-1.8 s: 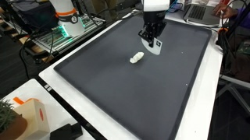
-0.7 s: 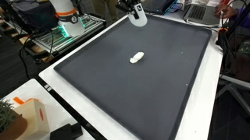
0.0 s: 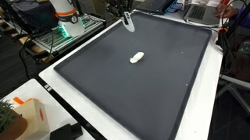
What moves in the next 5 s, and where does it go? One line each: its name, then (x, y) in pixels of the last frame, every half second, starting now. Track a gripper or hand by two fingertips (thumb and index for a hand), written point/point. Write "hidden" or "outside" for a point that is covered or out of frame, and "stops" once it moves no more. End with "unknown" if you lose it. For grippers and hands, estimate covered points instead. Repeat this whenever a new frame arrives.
white plastic dough scraper: (128, 22) (127, 17) (127, 17) (121, 21) (118, 24) (119, 23) (124, 17) (125, 12) (126, 7) (126, 3) (127, 2)
gripper: (128, 24)/(129, 24) (127, 20)/(128, 19) (127, 20)/(127, 19) (119, 25)/(120, 25) (118, 26)/(119, 25) (120, 25)/(121, 25) (124, 19)/(125, 19) (123, 17)/(124, 17) (124, 15)/(125, 14) (126, 4)/(127, 4) (126, 2)/(126, 1)

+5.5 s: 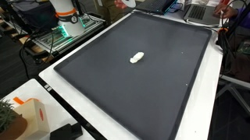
gripper: (127, 0)/outside outside (125, 2)/outside (107, 29)/(120, 22) (112, 31)/(124, 23) (122, 31)/(133, 23) (122, 40)/(132, 32) (121, 43)/(131, 35) (122, 40)/(134, 32) (123, 33)/(136, 27) (126, 33)/(139, 26)

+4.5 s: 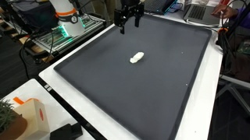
gripper: (123, 34)/(136, 27) (126, 33)/(139, 26) (128, 31)/(142, 24) (131, 33)/(146, 26) (141, 41)/(155, 33) (142, 40)/(154, 32) (143, 42)/(154, 34) (142, 52)/(152, 44) (143, 58)/(153, 50) (140, 56)/(150, 48) (139, 59)/(149, 51)

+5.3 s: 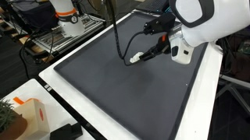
gripper: (140, 59)/(150, 51) (141, 51)/(154, 43) (141, 55)/(155, 47) (135, 55)/(147, 46) (133, 54)/(144, 44) (133, 59)/(145, 49) (127, 57)/(139, 47) (119, 50)/(131, 40) (120, 50)/(132, 41) (117, 43)/(129, 33) (120, 37)/(130, 26)

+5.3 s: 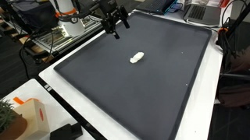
white plastic dough scraper: hidden hidden hidden hidden hidden hidden hidden hidden (119, 0) (123, 0) (126, 0)
human hand on the left: outside outside outside outside outside outside outside outside (116, 2)/(118, 6) (120, 0)/(120, 3) (122, 0)/(122, 3)
gripper: (119, 38)/(128, 28) (120, 38)/(129, 28) (112, 41)/(123, 32) (116, 14)/(128, 5) (114, 16)/(126, 7) (107, 2)/outside (106, 2)/outside outside outside outside outside

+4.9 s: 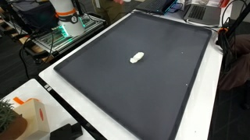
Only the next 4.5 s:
white plastic dough scraper: (126, 0) (126, 0) (127, 0) (129, 6) (130, 14) (130, 26) (130, 30) (132, 32) (135, 39) (137, 45)
gripper: outside outside outside (125, 9)/(126, 9) (129, 12)/(129, 12) (127, 26)/(128, 26) (127, 30)/(127, 29) (130, 32)/(130, 32) (133, 39)/(133, 38) (134, 44)/(135, 44)

